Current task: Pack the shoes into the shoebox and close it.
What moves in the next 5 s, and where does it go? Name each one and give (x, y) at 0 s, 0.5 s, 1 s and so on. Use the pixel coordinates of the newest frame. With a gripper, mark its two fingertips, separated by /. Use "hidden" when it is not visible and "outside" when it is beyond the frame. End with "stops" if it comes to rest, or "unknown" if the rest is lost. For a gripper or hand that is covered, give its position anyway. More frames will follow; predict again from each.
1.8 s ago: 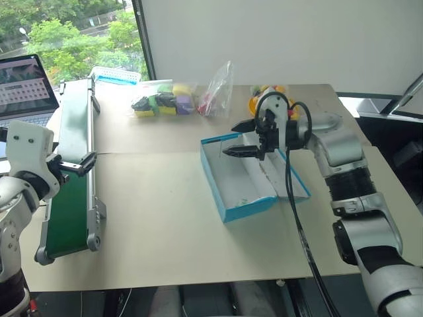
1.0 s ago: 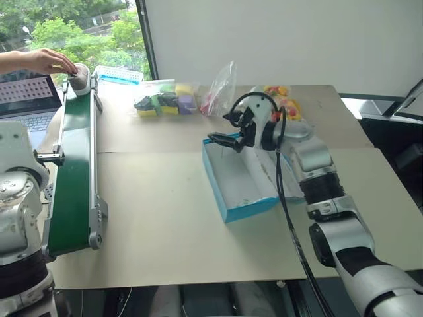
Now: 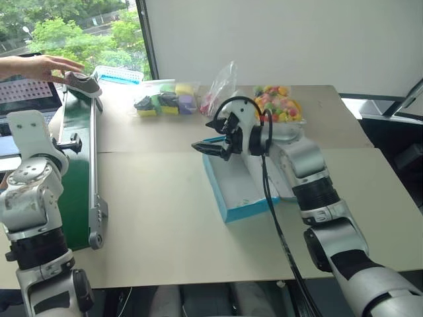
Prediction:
grey shoe with white sole: (83, 85) (75, 94) (77, 111) (77, 128) (76, 145) (118, 121) (194, 90) (207, 98) (215, 106) (237, 127) (245, 162)
left gripper: (36, 135)/(77, 135) (41, 135)/(83, 135) (37, 157)/(76, 153) (46, 163)/(80, 159) (59, 164)/(88, 162) (104, 135)/(131, 136) (178, 102)/(204, 106) (191, 109)/(216, 114) (201, 116)/(226, 121) (185, 119)/(211, 126) (177, 125)/(204, 133)
right gripper: (192, 145)/(205, 125) (190, 149)/(203, 127) (180, 157)/(192, 135) (184, 155)/(198, 135) (192, 150)/(208, 132) (202, 113)/(215, 113) (213, 66)/(222, 89) (223, 77)/(229, 93) (230, 88)/(233, 96) (244, 106)/(246, 112) (244, 141)/(246, 142)

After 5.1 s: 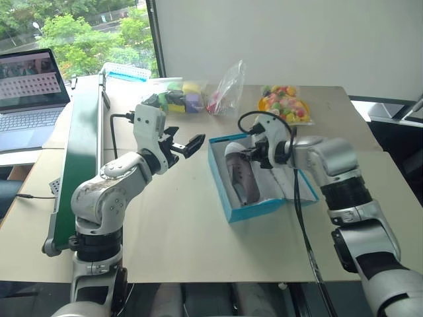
grey shoe with white sole: (242, 174) (255, 178) stops
grey shoe with white sole: hidden hidden hidden hidden (73, 67) (77, 83) (78, 103) (76, 123) (74, 146) (79, 148) (150, 94)
left gripper: (178, 127)/(205, 135) (174, 127)/(201, 135) (172, 127)/(199, 134) (129, 130)/(159, 134) (67, 142)/(103, 143) (40, 153)/(79, 152) (37, 160)/(76, 157) (40, 161)/(80, 158) (58, 171)/(89, 167) (67, 169)/(94, 167) (131, 120)/(158, 123)
right gripper: (240, 153)/(243, 152) (246, 166)/(248, 160) (240, 147)/(238, 136) (214, 127)/(223, 110) (192, 130)/(203, 120) (189, 141)/(198, 136) (193, 147)/(202, 140) (190, 154)/(202, 137) (192, 155)/(205, 136) (194, 151)/(210, 132) (216, 95)/(224, 100)

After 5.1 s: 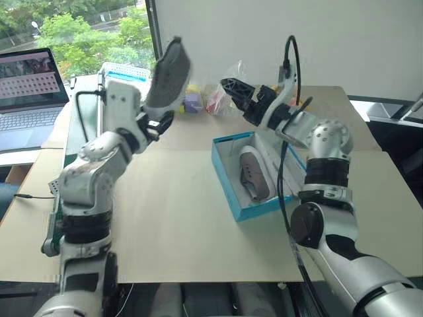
grey shoe with white sole: (168, 81) (229, 81) (224, 88) (236, 128) (243, 154) (248, 181) (240, 180) (241, 175) (243, 175) stops
left gripper: (147, 108)/(173, 112) (206, 106)/(229, 112) (202, 114)/(226, 121) (180, 135)/(199, 154) (188, 150)/(201, 178) (190, 155)/(202, 184) (193, 163)/(206, 191) (202, 159)/(213, 187) (214, 150)/(222, 179) (227, 141)/(231, 171) (211, 139)/(217, 168)
right gripper: (221, 81)/(227, 92) (226, 74)/(232, 87) (233, 80)/(237, 88) (240, 114)/(243, 118) (244, 139)/(246, 138) (244, 166)/(247, 163) (228, 174)/(232, 168) (242, 180)/(245, 174) (266, 194)/(270, 192) (291, 208)/(296, 210) (295, 197)/(299, 200)

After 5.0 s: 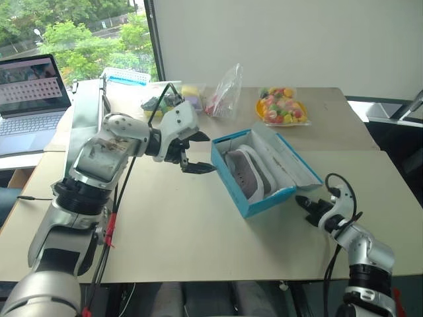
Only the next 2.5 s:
blue shoebox with hinged lid: (263, 170) (264, 164) (264, 154) (250, 171) stops
left gripper: (211, 139)/(217, 168) (204, 135)/(213, 164) (203, 133)/(210, 163) (199, 133)/(208, 162) (197, 138)/(208, 166) (199, 141)/(210, 170)
right gripper: (295, 197)/(299, 200) (307, 172)/(311, 174) (311, 141)/(313, 147) (245, 154)/(247, 158) (236, 159)/(240, 156) (240, 154)/(244, 151)

